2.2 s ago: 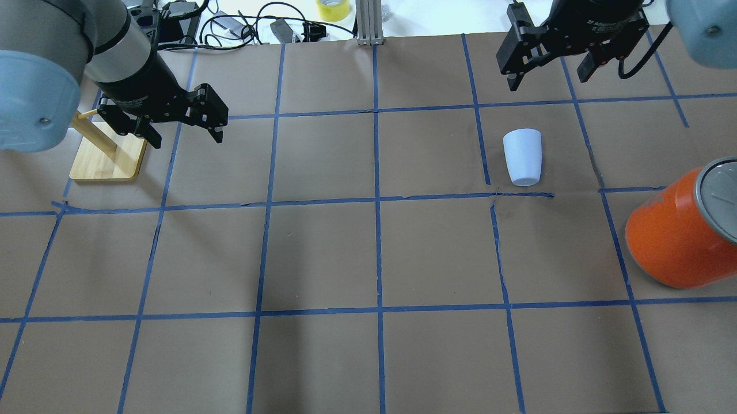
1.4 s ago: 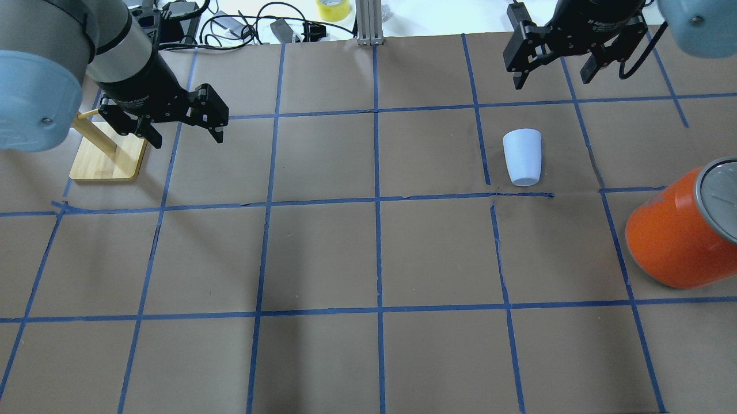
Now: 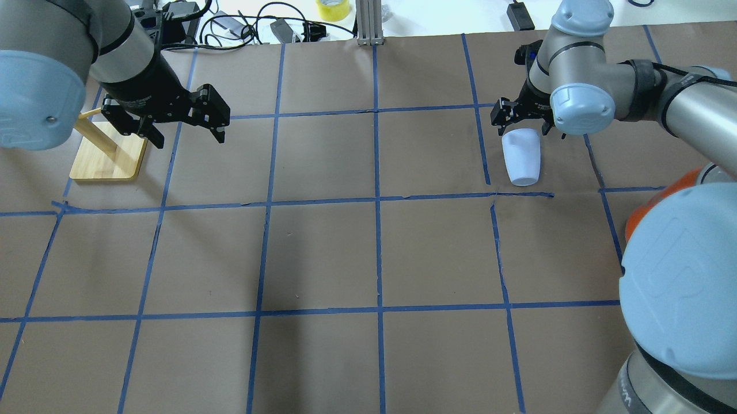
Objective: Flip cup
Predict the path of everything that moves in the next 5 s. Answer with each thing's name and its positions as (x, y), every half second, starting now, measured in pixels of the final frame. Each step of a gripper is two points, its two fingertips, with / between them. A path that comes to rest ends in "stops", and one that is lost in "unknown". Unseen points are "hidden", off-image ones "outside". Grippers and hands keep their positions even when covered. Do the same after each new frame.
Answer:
pale blue cup: (523, 156) (523, 156) (523, 157) (520, 155) (487, 150) (417, 169) (372, 191) (363, 192) (358, 191) (355, 191) (351, 190)
robot's left gripper: (165, 144)/(220, 138) (165, 144)/(221, 138) (165, 144)/(220, 138) (164, 143)/(219, 137) (163, 142)/(219, 137) (161, 141)/(217, 136) (156, 139)/(212, 133) (142, 140)/(198, 132) (141, 142)/(198, 134) stops
robot's right gripper: (502, 133)/(542, 133) (500, 141)/(539, 141) (499, 146)/(537, 146) (501, 144)/(535, 144) (456, 138)/(491, 131) (369, 165)/(401, 147) (347, 197)/(364, 168) (343, 207)/(347, 175) (343, 206)/(344, 175) (342, 205)/(343, 173) (341, 205)/(345, 168)

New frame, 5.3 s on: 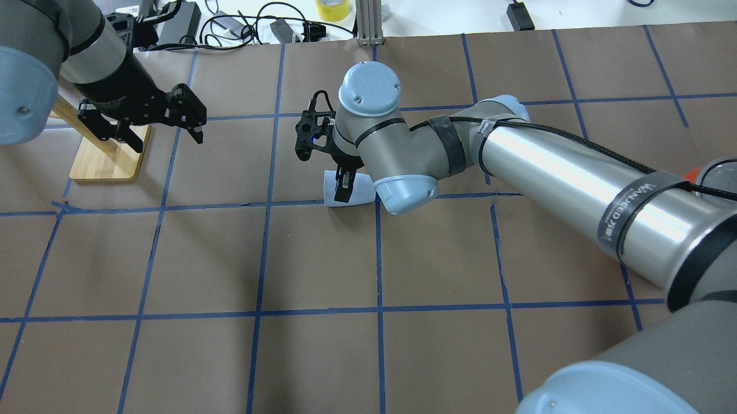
pale blue cup: (349, 190) (349, 190) (349, 190) (349, 190) (349, 190) (348, 188) (345, 182) (331, 170) (266, 136) (227, 132) (214, 139)
robot's left gripper: (144, 148)/(199, 139) (148, 149)/(202, 139) (215, 149)/(258, 134) (280, 170)/(314, 154) (313, 185)/(344, 170) (325, 192)/(352, 178) (340, 183)/(350, 177) (332, 152)/(334, 150) (282, 123)/(284, 123) (240, 123)/(243, 123) (223, 133)/(225, 133)
robot's right gripper: (341, 193)/(347, 154) (383, 160)/(403, 123) (449, 149)/(487, 119) (511, 130)/(562, 106) (525, 90)/(585, 71) (520, 59)/(581, 47) (517, 57)/(580, 48) (515, 57)/(580, 59) (515, 68)/(579, 68) stops

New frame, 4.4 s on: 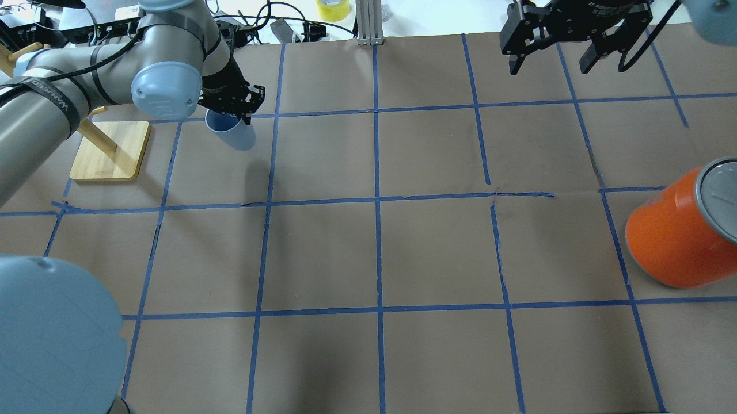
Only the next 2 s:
pale blue cup: (231, 129) (215, 139) stops
robot's left gripper: (246, 120)/(248, 120) (226, 131)/(228, 131) (210, 128)/(225, 127) (172, 110)/(219, 107) (150, 112)/(206, 107)

